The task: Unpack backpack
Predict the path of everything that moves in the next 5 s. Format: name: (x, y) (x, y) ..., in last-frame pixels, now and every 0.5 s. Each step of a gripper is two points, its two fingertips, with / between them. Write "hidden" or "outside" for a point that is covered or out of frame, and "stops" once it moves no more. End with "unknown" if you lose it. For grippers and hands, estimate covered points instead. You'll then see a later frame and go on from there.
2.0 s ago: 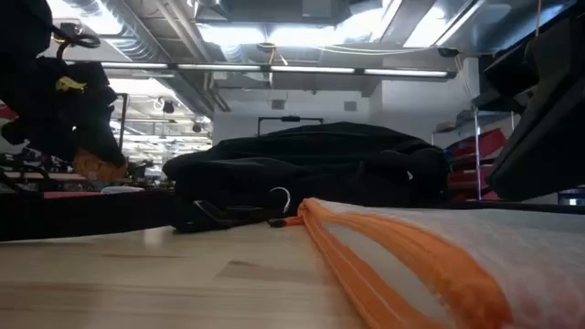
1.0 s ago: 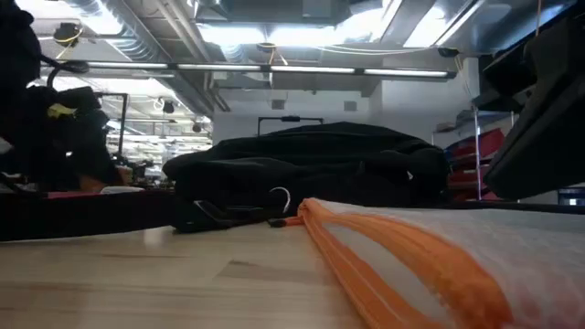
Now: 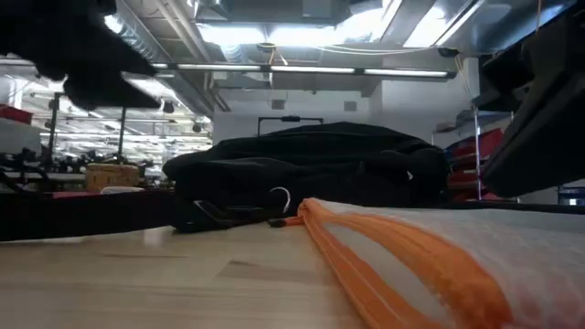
white mesh pouch with orange trim: (466, 256) (466, 256) (466, 256) (457, 260) (450, 253) (454, 250) (464, 255) (465, 238) (463, 215) (462, 192) (457, 171)
blue and white GSE card box: hidden hidden hidden hidden hidden hidden (468, 239) (461, 238) (452, 236) (442, 234) (401, 239)
left gripper: (155, 72)/(160, 106) (163, 88)/(164, 117) (170, 105)/(167, 128) (172, 108)/(169, 129) stops
right gripper: (482, 178)/(501, 195) outside outside outside outside outside outside outside outside (489, 112)/(496, 117) (477, 80)/(484, 85)

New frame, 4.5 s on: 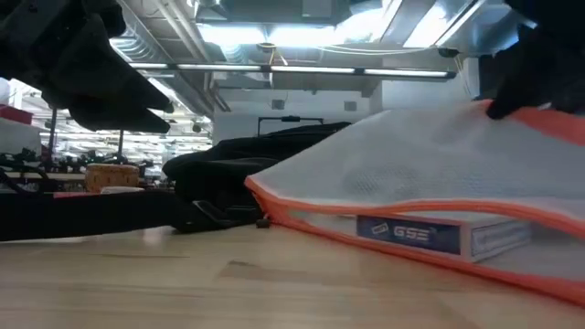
white mesh pouch with orange trim: (462, 192) (457, 171) (452, 149) (446, 130) (468, 123) (474, 117) (470, 86) (466, 55) (460, 47) (475, 32) (436, 36)
blue and white GSE card box: (442, 234) (401, 239) (359, 244) (326, 249) (327, 250) (326, 251) (322, 251) stops
left gripper: (173, 109)/(170, 129) (173, 109)/(170, 129) (173, 109)/(170, 129) (173, 109)/(171, 129) (175, 108)/(173, 130) (179, 106)/(175, 130) (184, 98)/(179, 125) (189, 90)/(184, 120) (222, 121)/(213, 153) (230, 137)/(219, 166) (230, 137)/(219, 166)
right gripper: (489, 112)/(496, 117) (477, 80)/(484, 85) (464, 48)/(472, 52) (451, 20)/(458, 26) (470, 14)/(478, 18) (462, 21)/(469, 25) outside outside outside outside outside

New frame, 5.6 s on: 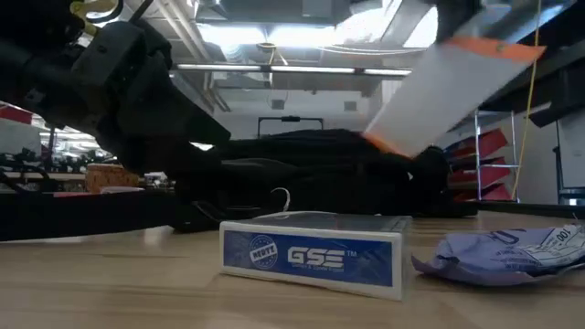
white mesh pouch with orange trim: (448, 93) (464, 130) (480, 150) (482, 174) (483, 181) stops
left gripper: (230, 137)/(219, 166) (230, 137)/(219, 166) (229, 138)/(218, 167) (230, 142)/(218, 171) (230, 143)/(218, 172) (227, 145)/(215, 174) (222, 146)/(210, 175) (222, 146)/(210, 175) (225, 138)/(214, 169) (233, 118)/(223, 153) (231, 89)/(228, 130)
right gripper: (439, 41)/(446, 42) (478, 101)/(484, 102) (498, 129)/(504, 128) (446, 104)/(464, 100) (364, 108)/(382, 117) (326, 190)/(353, 195) (298, 217)/(346, 220) (302, 219)/(348, 222) (306, 219)/(341, 222) (304, 218)/(338, 222) (301, 218)/(331, 222)

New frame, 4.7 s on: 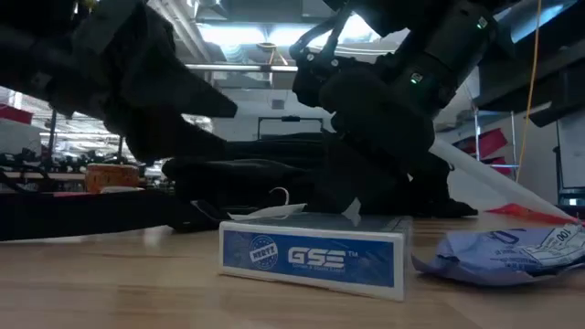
small white wrapper: (296, 217) (296, 217) (302, 216) (298, 213) (305, 210) (224, 66) (185, 107) (179, 155) (193, 180) (199, 194) (199, 196)
left gripper: (237, 111)/(227, 147) (227, 75)/(229, 119) (226, 79)/(229, 121) (226, 79)/(229, 121) (225, 62)/(229, 109) (182, 13)/(151, 23) (131, 28)/(96, 32) (129, 52)/(91, 53) (129, 54)/(91, 55) (130, 56)/(93, 56) (124, 41)/(115, 60)
right gripper: (303, 218)/(336, 222) (300, 218)/(327, 222) (305, 218)/(331, 221) (298, 214)/(320, 219) (304, 212)/(315, 215) (220, 58)/(230, 60) (192, 105)/(208, 106) (185, 149)/(199, 154) (180, 149)/(206, 158) (230, 46)/(260, 68) (247, 63)/(312, 101)

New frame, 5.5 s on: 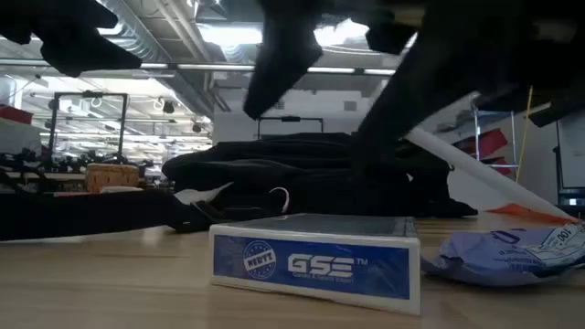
blue and white GSE card box: (317, 260) (296, 259) (275, 258) (263, 256) (264, 256) (280, 262) (295, 267) (277, 266) (264, 262) (382, 285) (384, 286)
crumpled purple packet: (507, 256) (507, 256) (510, 256) (514, 257) (516, 257) (521, 257) (526, 258) (528, 258) (528, 258) (563, 248) (559, 246)
left gripper: (117, 21)/(142, 63) (119, 23)/(142, 64) (120, 24)/(143, 64) (120, 24)/(143, 64) (120, 25)/(143, 65) (120, 25)/(143, 65) (120, 25)/(143, 65) (120, 26)/(143, 65) (120, 26)/(143, 65) (118, 31)/(141, 70) (117, 33)/(140, 71)
right gripper: (251, 117)/(360, 169) (258, 155)/(393, 201) (259, 197)/(409, 240) (243, 210)/(391, 241) (247, 214)/(407, 244) (252, 209)/(420, 241) (257, 204)/(434, 237) (251, 211)/(420, 249) (251, 218)/(410, 255) (326, 225)/(542, 259) (314, 217)/(548, 244)

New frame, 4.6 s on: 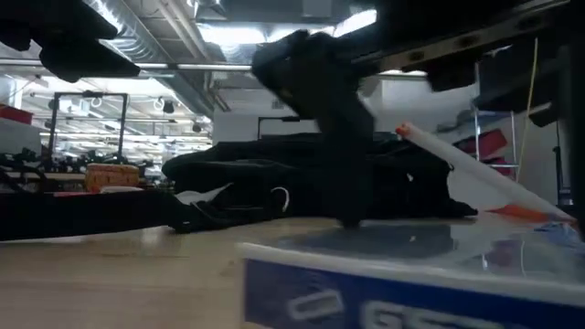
blue and white GSE card box: (420, 292) (375, 284) (358, 282) (348, 282) (339, 282) (260, 179) (96, 18) (22, 35) (39, 83) stops
crumpled purple packet: (574, 245) (556, 247) stops
left gripper: (117, 33)/(140, 71) (117, 33)/(140, 71) (118, 36)/(140, 73) (119, 35)/(140, 72) (119, 34)/(140, 72) (119, 25)/(137, 62) (116, 10)/(131, 43) (111, 25)/(128, 55) (105, 66)/(128, 94) stops
right gripper: (350, 227)/(583, 260) (304, 215)/(539, 239) (271, 208)/(493, 251) (285, 224)/(496, 272) (300, 239)/(499, 292) (231, 155)/(385, 190) (72, 16)/(141, 29) (8, 41)/(52, 63) (6, 87)/(85, 99) (8, 92)/(87, 102) (10, 97)/(89, 104)

